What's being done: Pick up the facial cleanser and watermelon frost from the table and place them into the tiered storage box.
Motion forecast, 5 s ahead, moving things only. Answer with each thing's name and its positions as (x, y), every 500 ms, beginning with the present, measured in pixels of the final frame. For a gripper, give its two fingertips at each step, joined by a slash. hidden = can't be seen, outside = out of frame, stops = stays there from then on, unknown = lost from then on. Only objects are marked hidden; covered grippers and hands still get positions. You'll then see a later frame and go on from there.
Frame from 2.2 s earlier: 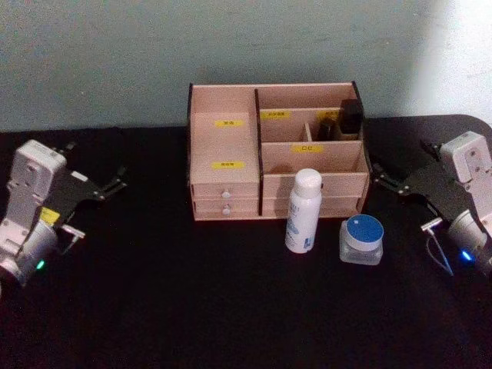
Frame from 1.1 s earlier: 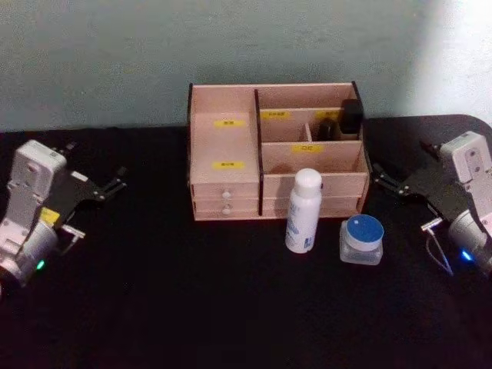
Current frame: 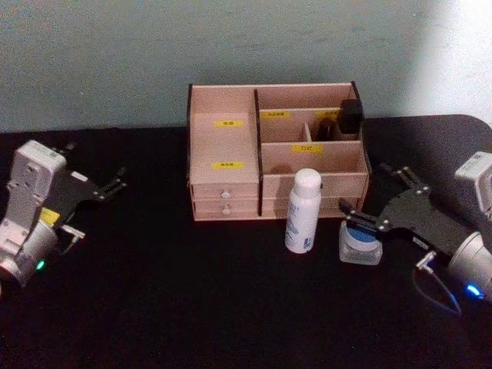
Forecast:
white spray bottle: (304, 211) (304, 211) (304, 211) (304, 211) (304, 211) (304, 211) (304, 211) (306, 208) (307, 201) (314, 156) (310, 97)
robot's right gripper: (345, 199)/(385, 166) (315, 217)/(350, 183) (300, 225)/(331, 192) (292, 224)/(323, 192) (292, 217)/(323, 187) (291, 216)/(322, 186) (293, 212)/(318, 189) (297, 209)/(315, 192) (297, 210)/(315, 192) (305, 150)/(325, 134) (300, 94)/(324, 82)

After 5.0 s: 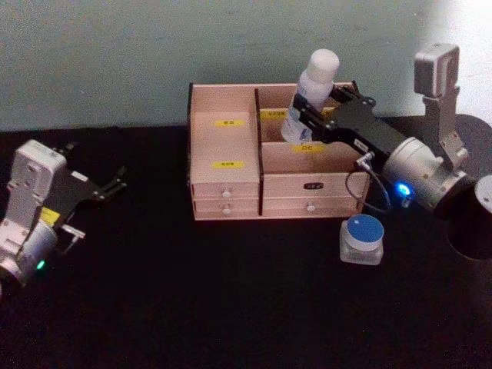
white spray bottle: (310, 97) (304, 97) (298, 98) (295, 105) (294, 116) stops
robot's right gripper: (300, 94)/(324, 82) (298, 81)/(322, 70) (289, 90)/(312, 79) (285, 103)/(308, 93) (285, 114)/(306, 103) (284, 117)/(306, 106) (281, 117)/(309, 104) (278, 120)/(314, 103) (292, 103)/(331, 84) (329, 119)/(367, 99) (361, 169)/(398, 144)

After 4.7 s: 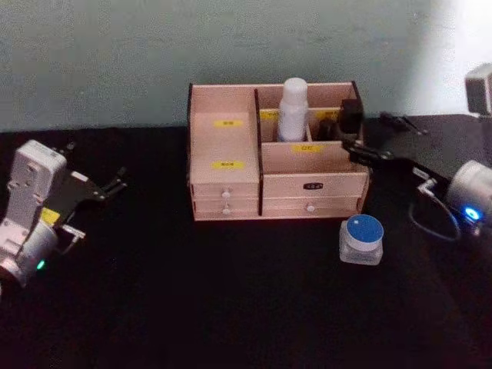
clear jar with blue lid: (361, 240) (361, 240) (361, 240) (361, 240) (361, 240) (361, 240) (361, 240) (361, 240) (360, 238) (358, 236) (349, 229)
robot's right gripper: (349, 141)/(386, 119) (364, 193)/(400, 165) (361, 232)/(395, 204) (355, 241)/(387, 213) (350, 242)/(382, 215) (348, 241)/(380, 214) (347, 240)/(379, 213) (349, 238)/(378, 214) (352, 235)/(374, 216) (352, 236)/(374, 216) (344, 227)/(366, 206)

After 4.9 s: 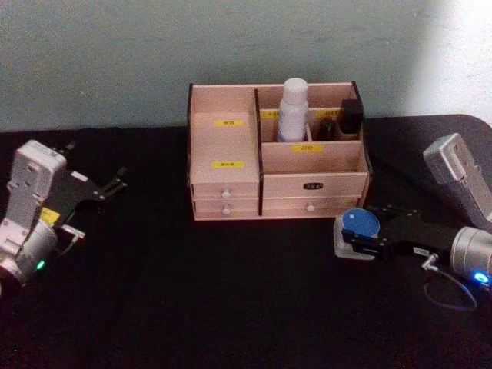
clear jar with blue lid: (356, 234) (323, 206) (291, 178) (261, 154) (241, 145) (233, 142) (229, 141) stops
robot's right gripper: (347, 230)/(369, 209) (322, 203)/(342, 180) (281, 173)/(301, 148) (248, 151)/(268, 126) (229, 142)/(249, 119) (222, 138)/(242, 117) (219, 136)/(239, 116) (219, 137)/(239, 118) (219, 137)/(239, 118) (217, 139)/(242, 116) (216, 140)/(245, 113)

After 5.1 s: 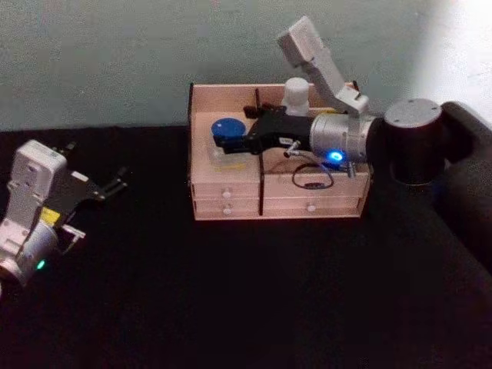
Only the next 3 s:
robot's right gripper: (218, 137)/(247, 109) (256, 152)/(283, 122) (349, 152)/(386, 129) (425, 146)/(476, 134) (424, 165)/(475, 153) stops

